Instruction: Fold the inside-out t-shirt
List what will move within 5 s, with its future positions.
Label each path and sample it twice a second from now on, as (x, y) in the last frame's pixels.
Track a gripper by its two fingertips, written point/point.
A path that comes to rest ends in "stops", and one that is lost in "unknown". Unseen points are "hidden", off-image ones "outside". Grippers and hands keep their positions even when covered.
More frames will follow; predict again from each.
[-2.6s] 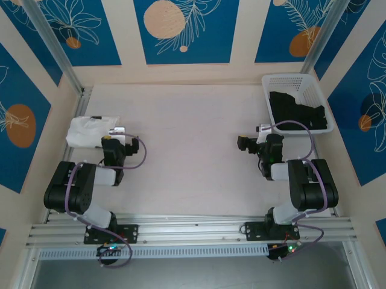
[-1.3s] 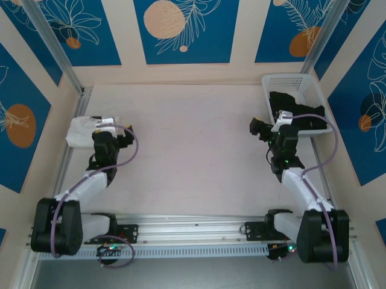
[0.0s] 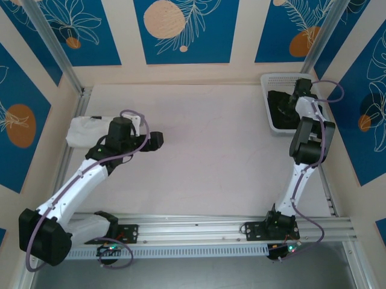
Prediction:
black t-shirt: (291, 112) (252, 108) (213, 104) (169, 151) (171, 149) (171, 149) (171, 149) (170, 146) (170, 143) (170, 144) (171, 138)
robot's left gripper: (140, 135)/(160, 132) (136, 138)/(156, 136) (129, 139)/(150, 135) (115, 143)/(137, 137) (120, 152)/(141, 147) (123, 167)/(142, 162) (137, 175)/(146, 172) (144, 151)/(144, 151) (143, 127)/(143, 127) (143, 127)/(143, 127) (134, 102)/(134, 102)
robot's right gripper: (280, 111)/(282, 113) (295, 71)/(296, 72) (240, 33)/(241, 33) (213, 84)/(226, 86) (245, 113)/(258, 117) (218, 112)/(231, 113) (196, 138)/(203, 137) (209, 117)/(209, 117) (192, 119)/(201, 116) (161, 182)/(170, 177) (199, 98)/(199, 98)

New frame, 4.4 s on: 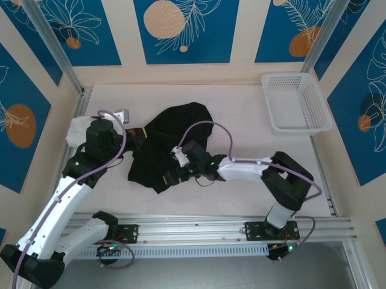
black t-shirt: (170, 144) (168, 143) (184, 114) (180, 138) (176, 158) (176, 158) (177, 155) (184, 141) (191, 127) (196, 150) (197, 151)
robot's left gripper: (144, 128)/(144, 128) (136, 111)/(136, 111) (115, 72)/(115, 72) (144, 103)/(144, 103) (147, 129)/(157, 127) (161, 153)/(173, 154) (176, 140)/(176, 140) (128, 71)/(128, 71) (142, 98)/(142, 98) (164, 121)/(171, 123) (172, 141)/(181, 143)
robot's right gripper: (165, 178)/(175, 172) (181, 131)/(181, 131) (233, 60)/(234, 60) (213, 105)/(214, 105) (220, 111)/(221, 111) (220, 108)/(220, 108) (220, 107)/(220, 108) (232, 70)/(232, 70) (232, 88)/(233, 88) (219, 112)/(220, 112) (225, 113)/(225, 113)

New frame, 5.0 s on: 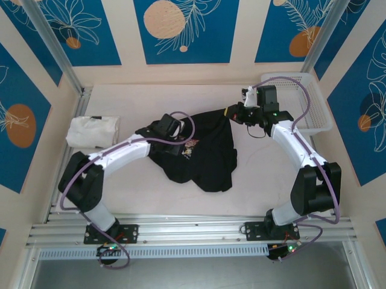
black t-shirt: (197, 151) (197, 150) (194, 143) (188, 126) (182, 143) (180, 160) (180, 160) (181, 150) (182, 134) (192, 108) (175, 90)
robot's left gripper: (172, 141)/(181, 143) (173, 138)/(178, 140) (169, 130)/(169, 130) (114, 79)/(114, 79) (121, 123)/(121, 123) (123, 145)/(124, 145) (125, 145)/(125, 145) (119, 125)/(119, 125) (76, 93)/(76, 93) (112, 45)/(112, 45) (67, 69)/(67, 69)
robot's right gripper: (225, 113)/(225, 113) (224, 113)/(225, 113) (232, 110)/(232, 110) (255, 79)/(255, 78) (226, 127)/(226, 127) (210, 143)/(215, 143) (208, 157)/(219, 154) (227, 117)/(227, 117) (265, 101)/(266, 101) (252, 42)/(252, 42) (275, 50)/(276, 50)

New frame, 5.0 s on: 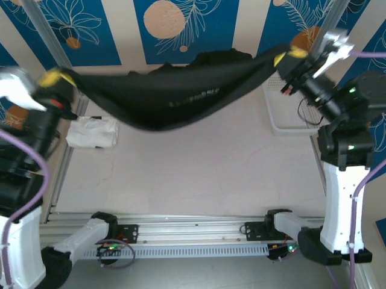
black t-shirt: (175, 90) (179, 135) (180, 139) (180, 140) (180, 140) (180, 139) (181, 138) (184, 134) (181, 136) (181, 136) (176, 131)
robot's left gripper: (65, 67)/(65, 67) (143, 175)/(143, 175) (165, 154)/(180, 160) (203, 165)/(203, 165) (194, 144)/(194, 144) (194, 138)/(194, 138) (199, 136)/(199, 136) (214, 128)/(215, 128) (226, 127)/(227, 127) (228, 135)/(228, 135) (221, 121)/(221, 121)
robot's right gripper: (276, 49)/(276, 49) (240, 134)/(240, 134) (236, 128)/(236, 128) (237, 128)/(238, 128) (205, 159)/(216, 149) (192, 175)/(198, 166) (184, 153)/(191, 147) (181, 144)/(192, 137) (182, 142)/(196, 134) (171, 144)/(184, 136) (178, 145)/(190, 138)

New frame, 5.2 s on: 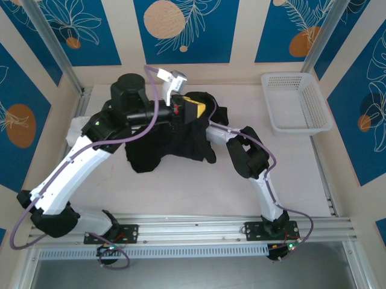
black t-shirt: (174, 129) (177, 123) (178, 131) (182, 141) (186, 147) (187, 151) (187, 150) (175, 135) (176, 140) (176, 145) (177, 147)
robot's left gripper: (203, 103)/(203, 103) (150, 94)/(151, 94) (123, 92)/(123, 92) (128, 105)/(128, 105) (132, 140)/(141, 135) (174, 133)/(184, 132) (177, 130)/(177, 130) (153, 125)/(153, 125) (151, 136)/(162, 135) (181, 136)/(193, 142) (186, 121)/(186, 121)
robot's right gripper: (183, 145)/(188, 142) (185, 138)/(185, 138) (183, 139)/(183, 138) (184, 122)/(184, 122) (195, 116)/(195, 116) (195, 120)/(195, 119) (202, 115)/(202, 115) (207, 94)/(208, 94) (210, 146)/(210, 146) (211, 143)/(211, 143) (212, 140)/(212, 140)

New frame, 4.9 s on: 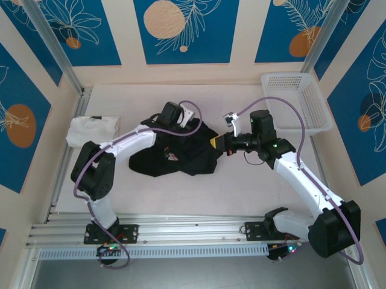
black t-shirt: (177, 149) (181, 144) (187, 147) (190, 152) (191, 153) (194, 147) (196, 134) (188, 122) (185, 127) (192, 144) (193, 148)
robot's left gripper: (188, 128)/(188, 128) (151, 94)/(151, 94) (140, 119)/(150, 115) (192, 150)/(200, 152) (207, 157)/(212, 160) (178, 113)/(178, 113) (151, 99)/(151, 99) (135, 76)/(135, 76) (151, 122)/(151, 122) (160, 149)/(170, 150) (186, 145)/(196, 153)
robot's right gripper: (211, 141)/(211, 141) (230, 111)/(230, 111) (226, 124)/(226, 124) (227, 122)/(228, 122) (229, 122)/(229, 122) (240, 97)/(240, 97) (241, 92)/(242, 92) (230, 66)/(230, 66) (229, 90)/(229, 90) (219, 114)/(220, 113) (219, 115)/(219, 114)

